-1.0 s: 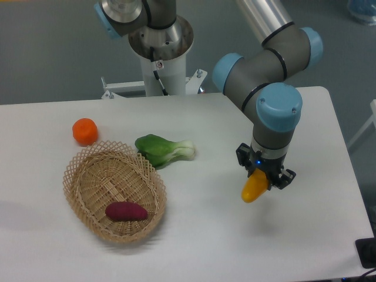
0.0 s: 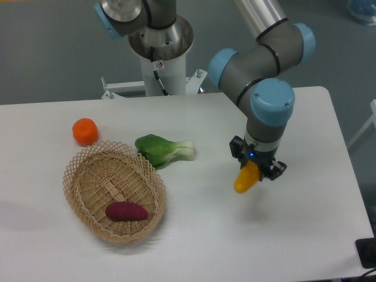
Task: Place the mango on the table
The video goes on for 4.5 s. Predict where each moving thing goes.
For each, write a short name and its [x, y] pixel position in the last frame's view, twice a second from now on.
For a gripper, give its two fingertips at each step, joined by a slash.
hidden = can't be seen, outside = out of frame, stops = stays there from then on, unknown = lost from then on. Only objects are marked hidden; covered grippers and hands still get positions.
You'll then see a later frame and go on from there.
yellow mango: [250, 175] [233, 159] [228, 138] [227, 133] [230, 136] [232, 139] stops
gripper: [259, 177]/[251, 171] [241, 160]/[234, 154] [232, 140]/[227, 133] [231, 137]/[226, 129] [235, 138]/[229, 130] [239, 146]/[230, 132] [244, 150]/[231, 129] [272, 164]/[251, 140] [283, 176]/[258, 154] [295, 186]/[268, 164]

